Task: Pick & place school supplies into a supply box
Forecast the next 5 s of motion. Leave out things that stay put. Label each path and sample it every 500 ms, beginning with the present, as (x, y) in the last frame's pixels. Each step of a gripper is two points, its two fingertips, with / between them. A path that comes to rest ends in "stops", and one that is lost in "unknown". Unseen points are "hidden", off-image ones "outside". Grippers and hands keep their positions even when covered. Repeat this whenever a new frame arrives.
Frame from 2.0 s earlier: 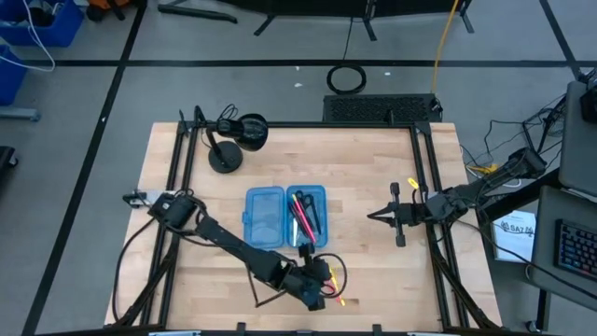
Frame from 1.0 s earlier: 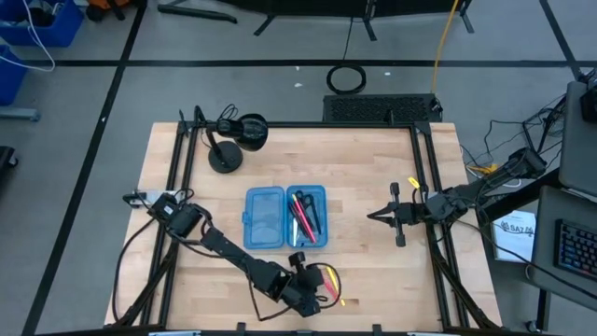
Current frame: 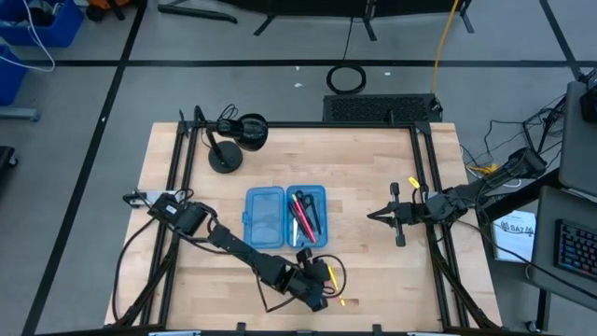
pink highlighter: hidden hidden (306, 299) (311, 300) (310, 298) (310, 292) (313, 284) (312, 285) (313, 286) hidden (312, 287)
robot's left gripper: (329, 277)/(329, 278) (327, 280)/(327, 281) (316, 285)/(317, 285) (327, 297)/(327, 297) (312, 315)/(312, 315) (300, 288)/(300, 288) (304, 274)/(304, 274) (303, 291)/(303, 291) (309, 297)/(309, 297) (314, 289)/(318, 293) (302, 286)/(313, 294)

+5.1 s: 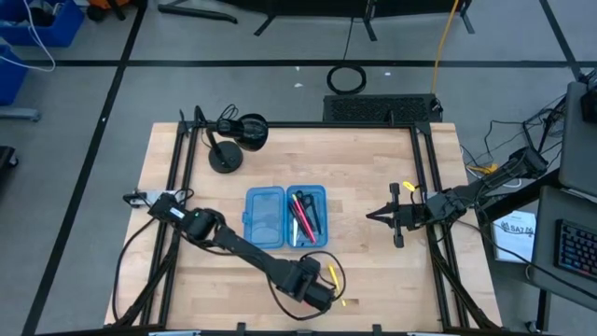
pink highlighter: (312, 287) (313, 285) (313, 283) (315, 280) (315, 263) (313, 243) hidden hidden hidden hidden hidden
robot's left gripper: (299, 288)/(311, 296) (295, 286)/(302, 290) (299, 282)/(300, 284) (303, 285)/(304, 287) (311, 276)/(312, 277) (308, 238)/(309, 239) (305, 212)/(306, 212) (291, 221)/(292, 221) (297, 223)/(298, 223) (300, 221)/(308, 223) (304, 206)/(313, 215)

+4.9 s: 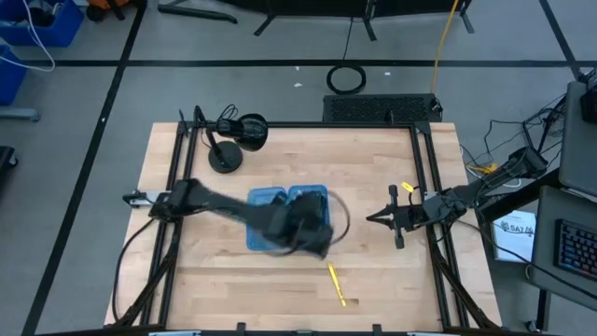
robot's left gripper: (307, 204)/(316, 211) (282, 222)/(283, 224) (259, 205)/(259, 205) (248, 213)/(248, 213) (247, 215)/(247, 216) (244, 183)/(244, 184) (247, 188)/(247, 190) stops
robot's right gripper: (366, 218)/(366, 218) (368, 228)/(368, 228) (368, 228)/(368, 228) (369, 225)/(369, 225) (367, 206)/(367, 206) (349, 209)/(349, 209) (327, 272)/(327, 272) (320, 298)/(325, 295) (337, 296)/(350, 292) (346, 290)/(355, 286) (359, 281)/(365, 277)

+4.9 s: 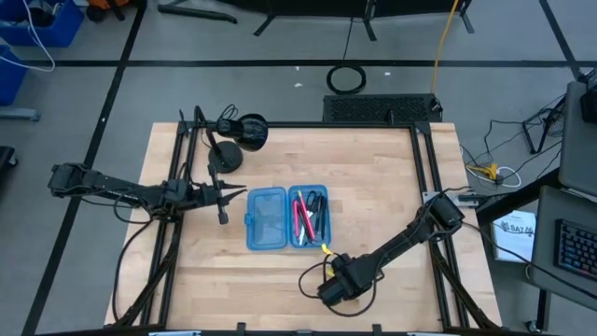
yellow pen: (337, 285) hidden hidden hidden (307, 212) hidden hidden hidden (304, 215) stops
robot's right gripper: (361, 282)/(368, 278) (357, 281)/(358, 280) (340, 281)/(341, 280) (319, 258)/(320, 257) (308, 220)/(309, 220) (305, 225)/(306, 225) (303, 223)/(308, 222) (294, 219)/(300, 217) (316, 214)/(316, 213) (321, 210)/(321, 210) (351, 182)/(351, 182)

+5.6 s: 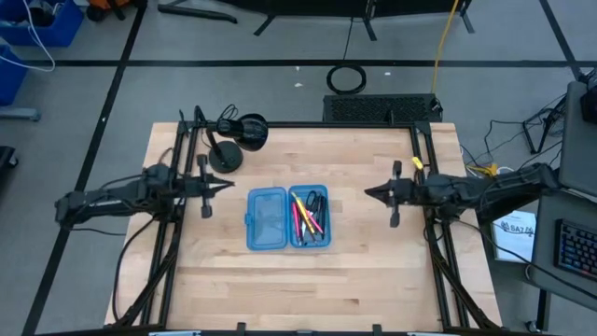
robot's left gripper: (236, 183)/(236, 183) (227, 197)/(227, 197) (226, 199)/(226, 199) (232, 194)/(232, 194) (232, 191)/(232, 191) (233, 200)/(233, 200) (236, 205)/(236, 206) stops
robot's right gripper: (364, 190)/(364, 190) (370, 201)/(370, 201) (381, 201)/(381, 201) (379, 187)/(379, 187) (377, 186)/(377, 186) (374, 194)/(374, 194) (375, 204)/(375, 204) stops

